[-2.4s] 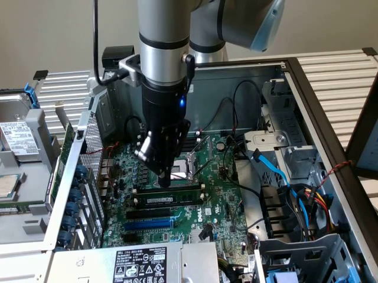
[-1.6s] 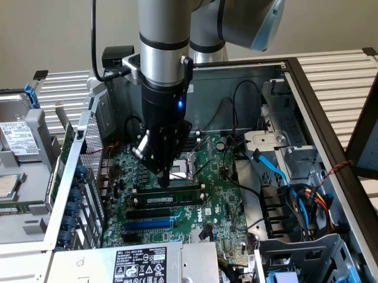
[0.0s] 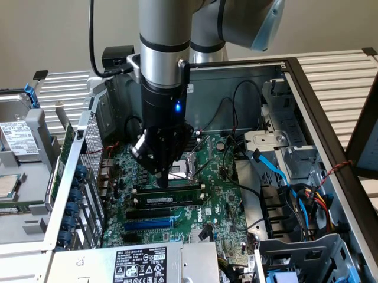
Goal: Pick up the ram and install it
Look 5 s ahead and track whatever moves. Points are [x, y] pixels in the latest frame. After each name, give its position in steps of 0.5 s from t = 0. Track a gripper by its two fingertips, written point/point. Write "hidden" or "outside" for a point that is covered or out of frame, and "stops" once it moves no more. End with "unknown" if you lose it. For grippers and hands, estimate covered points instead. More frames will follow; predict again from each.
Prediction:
black robot gripper: [161, 188]/[164, 187] [161, 189]/[164, 187] [160, 189]/[163, 188] [160, 190]/[163, 189] [160, 191]/[163, 190] [159, 191]/[162, 190] [159, 192]/[162, 191] [159, 193]/[162, 192] [158, 195]/[162, 195] stops

